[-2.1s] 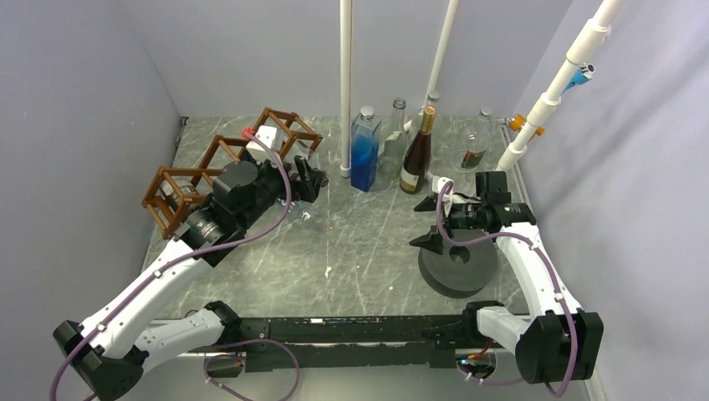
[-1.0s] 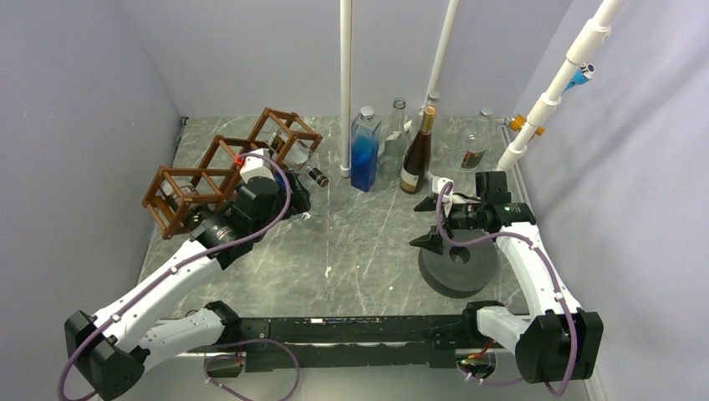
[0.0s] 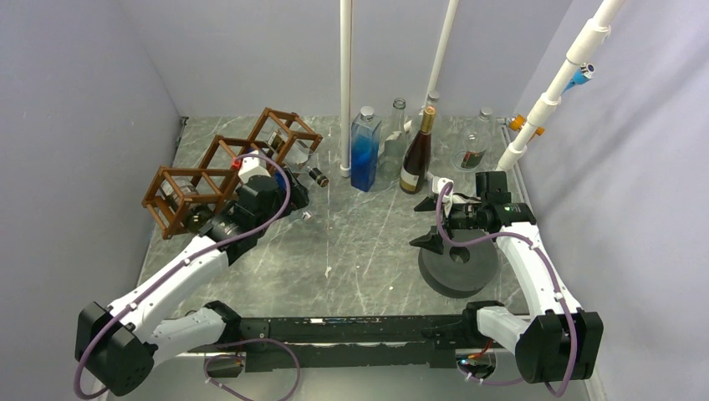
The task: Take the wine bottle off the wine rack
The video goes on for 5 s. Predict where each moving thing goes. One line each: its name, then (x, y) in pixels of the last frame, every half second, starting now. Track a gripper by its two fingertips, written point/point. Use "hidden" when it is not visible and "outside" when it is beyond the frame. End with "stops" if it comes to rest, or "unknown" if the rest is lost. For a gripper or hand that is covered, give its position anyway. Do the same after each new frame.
robot's left gripper: (277, 201)/(305, 190) (282, 193)/(309, 179) (287, 186)/(314, 172) (291, 180)/(316, 163) (290, 177)/(313, 157) (290, 175)/(310, 154) (291, 169)/(308, 147) (294, 167)/(307, 145) (295, 166)/(306, 148) (296, 167)/(306, 149) (303, 179)/(314, 162)

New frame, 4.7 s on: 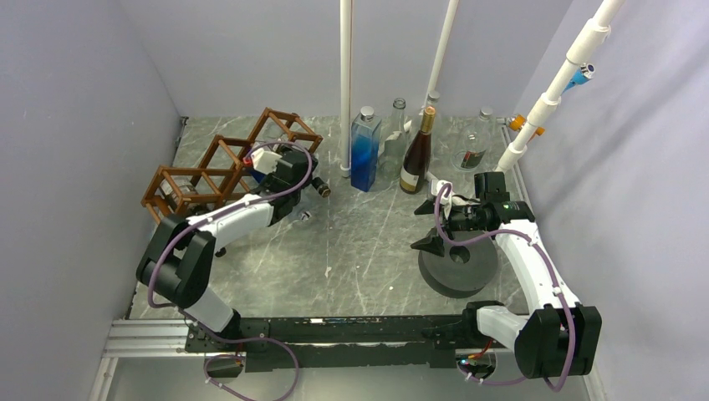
clear square bottle with black cap: (300, 164) (305, 174) (306, 182) (305, 187) (304, 190) (304, 193) (303, 195) (304, 196) (308, 199) (314, 204) (318, 213)
robot's left gripper: (300, 172)/(310, 155) (306, 185)/(317, 169) (307, 193)/(319, 177) (305, 196)/(317, 181) (305, 201)/(317, 187) (304, 205)/(317, 192) (302, 208)/(314, 195) (302, 209)/(314, 197) (304, 211)/(317, 200) (310, 213)/(323, 203) (315, 220)/(328, 210)

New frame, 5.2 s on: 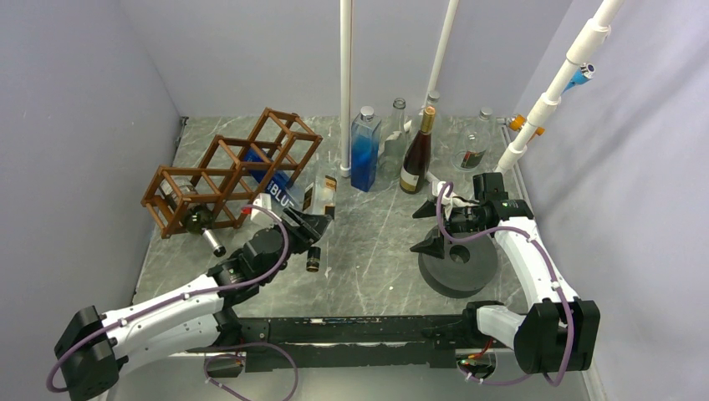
clear square bottle with black cap: (319, 216) (325, 224) (333, 233) (341, 243) (347, 248) (352, 251) (355, 251) (357, 252) (365, 249) (371, 248) (374, 248)
robot's left gripper: (316, 225)/(329, 216) (319, 235)/(333, 228) (324, 247)/(338, 240) (331, 255)/(345, 249) (337, 260)/(351, 254) (342, 265)/(356, 259) (346, 266)/(359, 260) (347, 266)/(360, 259) (355, 264)/(367, 256) (364, 263)/(376, 255) (367, 261)/(379, 253)
robot's right gripper: (411, 248)/(413, 217) (412, 247)/(414, 216) (414, 248)/(416, 215) (414, 250)/(417, 216) (416, 253)/(418, 219) (418, 255)/(419, 220) (418, 255)/(415, 220) (413, 256)/(406, 221) (403, 254)/(392, 219) (393, 258)/(380, 225) (388, 266)/(372, 234)

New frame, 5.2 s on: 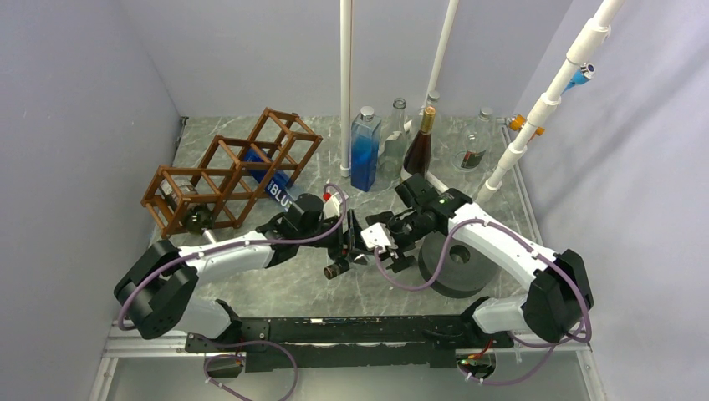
clear square bottle with black cap: (374, 248) (374, 248) (374, 248) (374, 250) (376, 251) (378, 251) (379, 251) (380, 250) (383, 244) (387, 238) (389, 233)
robot's left gripper: (367, 261)/(379, 253) (366, 262)/(378, 254) (365, 263)/(377, 255) (366, 265)/(377, 255) (364, 266)/(376, 257) (362, 261)/(373, 253) (357, 253)/(370, 248) (349, 238)/(361, 237) (327, 215)/(339, 217) (305, 204)/(318, 218) (312, 199)/(325, 213)
robot's right gripper: (387, 268)/(371, 237) (385, 263)/(373, 241) (383, 264)/(371, 242) (384, 266)/(373, 243) (383, 267)/(372, 244) (382, 266)/(371, 244) (381, 267)/(371, 244) (384, 267)/(374, 244) (386, 267)/(377, 244) (386, 258)/(381, 236) (387, 246)/(384, 225)

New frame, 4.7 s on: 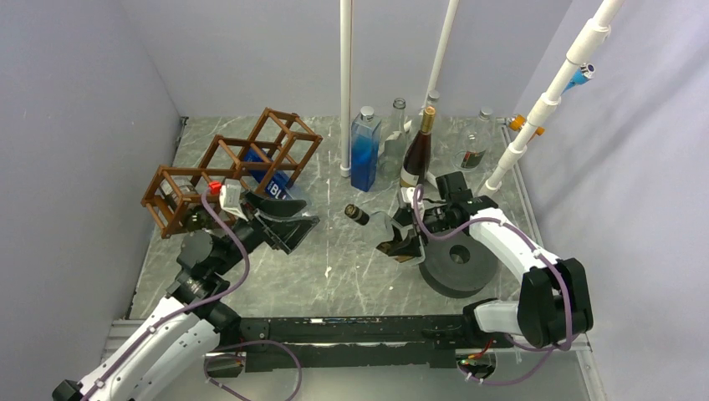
clear square bottle with black cap: (389, 236) (389, 231) (390, 225) (390, 224) (390, 224) (391, 224) (391, 223) (387, 224) (381, 217) (378, 197) (380, 182)
robot's left gripper: (305, 201)/(318, 216) (321, 197)/(333, 214) (343, 197)/(361, 215) (355, 189)/(376, 203) (361, 186)/(381, 190) (370, 189)/(381, 191) (376, 188)/(385, 190) (379, 188)/(388, 192) (380, 182)/(389, 188) (373, 160)/(382, 166) (394, 149)/(402, 156)
robot's right gripper: (387, 252)/(384, 231) (387, 243)/(385, 223) (387, 241)/(385, 221) (388, 241)/(386, 221) (388, 241)/(386, 221) (388, 240)/(386, 221) (389, 240)/(386, 220) (389, 242)/(387, 216) (395, 241)/(393, 210) (405, 238)/(405, 206) (407, 236)/(409, 205)

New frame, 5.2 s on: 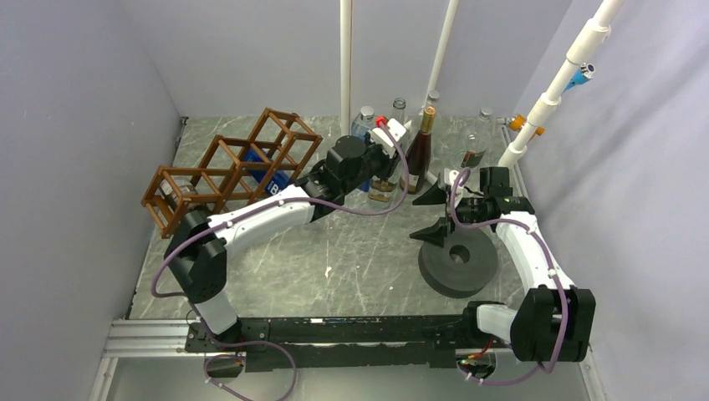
robot's left gripper: (396, 146)/(404, 153) (397, 146)/(405, 152) (396, 139)/(404, 144) (395, 136)/(406, 143) (393, 120)/(416, 134) (387, 108)/(416, 124) (388, 114)/(416, 131) (382, 127)/(409, 143) (371, 141)/(398, 157) (357, 154)/(384, 170) (343, 165)/(371, 181)

